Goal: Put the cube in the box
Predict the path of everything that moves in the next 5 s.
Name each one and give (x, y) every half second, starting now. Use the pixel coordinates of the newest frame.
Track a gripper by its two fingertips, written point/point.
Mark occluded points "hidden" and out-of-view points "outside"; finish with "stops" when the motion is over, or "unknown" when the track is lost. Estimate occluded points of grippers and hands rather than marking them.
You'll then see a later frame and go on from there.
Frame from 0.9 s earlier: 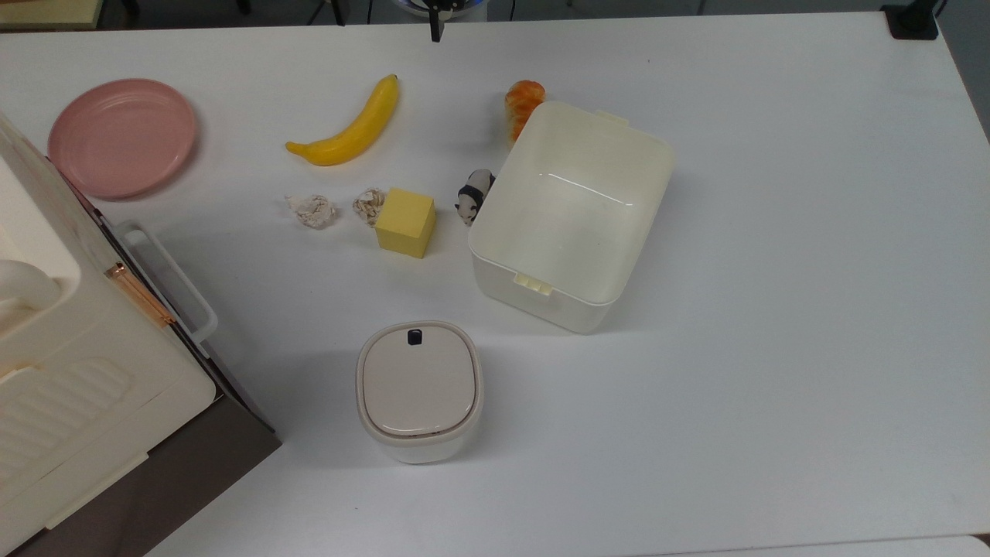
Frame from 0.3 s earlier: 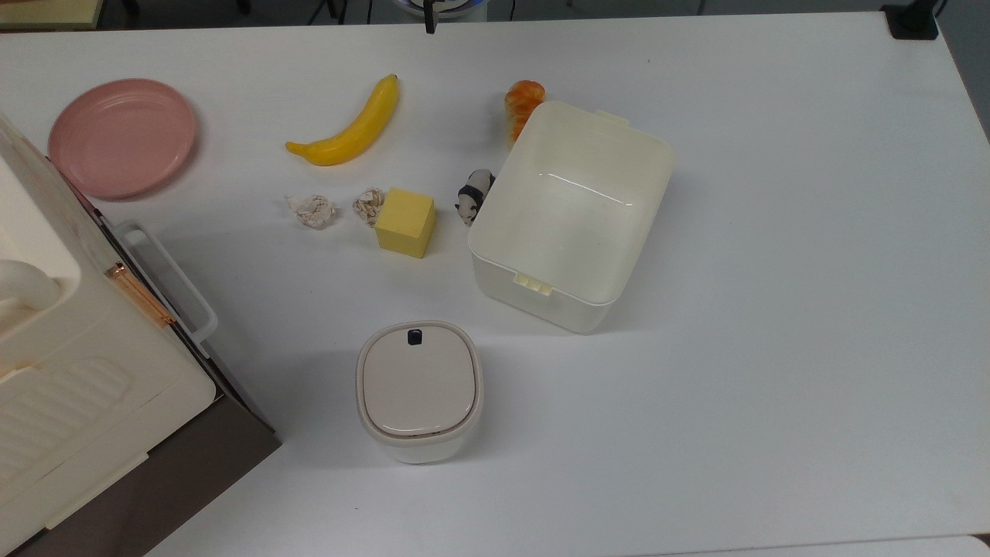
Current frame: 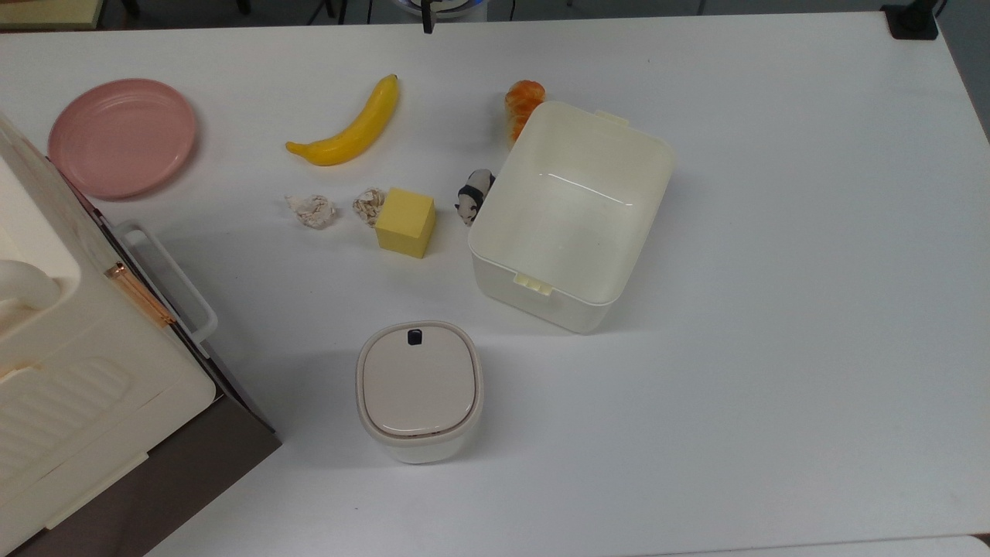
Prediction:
gripper: (339, 14)/(424, 28) (338, 14)/(424, 28) (339, 15)/(425, 27) (343, 31)/(428, 40) (335, 68)/(415, 78) (331, 146)/(403, 157) (349, 186)/(417, 195) (376, 208)/(441, 215) stops

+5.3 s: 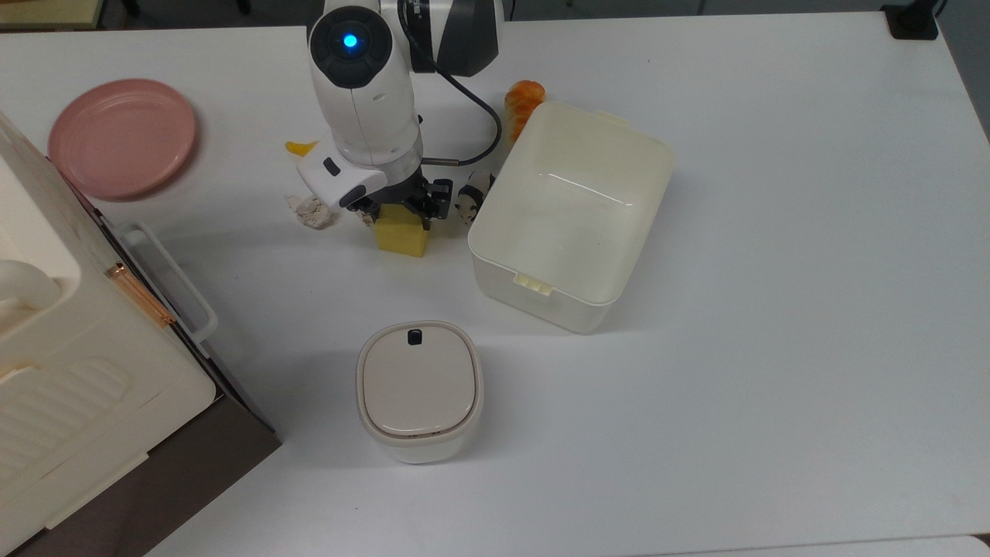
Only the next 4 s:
yellow cube: (402, 223) (398, 227) (414, 210) (490, 168) (573, 181) (566, 234) stops
gripper: (382, 220)/(427, 224) (384, 224)/(422, 228) (367, 201)/(411, 205) (471, 157)/(519, 154) (534, 145)/(612, 132) (501, 132)/(581, 123) (344, 33)/(430, 41) (296, 4)/(382, 13) (298, 5)/(385, 13)

